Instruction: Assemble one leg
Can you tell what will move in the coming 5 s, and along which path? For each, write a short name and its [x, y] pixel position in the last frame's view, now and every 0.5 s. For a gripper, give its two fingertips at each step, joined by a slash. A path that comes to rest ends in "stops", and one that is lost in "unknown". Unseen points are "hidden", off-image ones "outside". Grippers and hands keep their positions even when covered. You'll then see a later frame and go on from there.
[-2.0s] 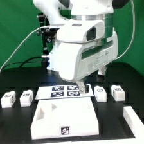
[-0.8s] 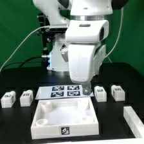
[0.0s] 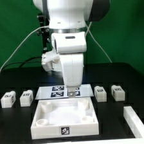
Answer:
white square tabletop: [65, 118] [65, 118] [65, 118] [65, 118] [65, 118] [71, 120] [86, 124] [97, 126] [101, 127] stops
gripper: [71, 96]/[69, 86] [71, 97]/[70, 87] [64, 107]/[63, 98] [63, 108]/[63, 103] [63, 106]/[63, 105] [63, 106]/[63, 105] [81, 111]/[81, 110] [94, 114]/[94, 113] [94, 115]/[93, 113] [94, 119]/[92, 109] [94, 120]/[92, 109]

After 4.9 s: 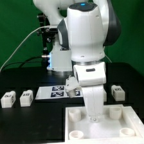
gripper: [94, 120]/[92, 109] [95, 109]/[94, 99] [112, 95]/[122, 87] [124, 86]/outside [118, 91]/[140, 88] [121, 87]/[142, 84] [115, 89]/[135, 86] [112, 92]/[131, 90] [111, 93]/[130, 90] [111, 94]/[129, 92] [116, 93]/[124, 92]

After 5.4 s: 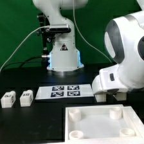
white table leg with tags: [119, 93] [118, 84] [119, 73] [122, 70] [126, 72] [129, 84] [126, 101] [127, 111] [128, 117] stops
gripper: [116, 93]/[124, 92] [112, 85]/[121, 83] [113, 68]/[124, 66] [115, 69]/[126, 67] [117, 68]/[130, 66] [122, 74]/[135, 72] [119, 95]/[133, 93] [119, 105]/[132, 103] [120, 112]/[133, 110] [121, 113]/[134, 111] [116, 115]/[138, 112]

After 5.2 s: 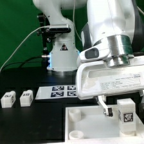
white table leg with tags: [127, 117] [127, 117] [127, 117] [127, 117] [127, 117] [127, 117] [123, 117] [123, 117] [127, 118] stops
gripper: [113, 116]/[141, 111] [112, 116]/[141, 112] [108, 93]/[137, 89] [112, 96]/[142, 90] [110, 99]/[140, 94] [105, 113]/[135, 109] [113, 112]/[127, 110] [116, 111]/[129, 113] [126, 109]/[134, 116] [124, 107]/[137, 119] [112, 111]/[141, 117]

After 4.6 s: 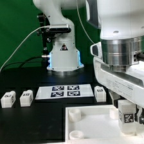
gripper: [121, 108]/[138, 120] [111, 111]/[142, 116] [114, 112]/outside [123, 111]/[137, 113] [125, 112]/[133, 118] [131, 112]/[131, 118] [119, 111]/[139, 120] [114, 112]/[143, 117] [121, 113]/[139, 116] [125, 112]/[134, 118] [129, 112]/[130, 118]

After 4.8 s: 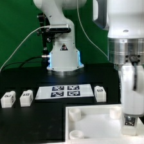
gripper: [129, 112]/[130, 119] [127, 111]/[131, 119] [113, 110]/[139, 120] [115, 114]/outside [123, 115]/[136, 118] [124, 114]/[130, 120] [130, 114]/[129, 119] [123, 112]/[135, 122] [116, 114]/[141, 120] [116, 116]/[143, 119] [119, 116]/[132, 120]

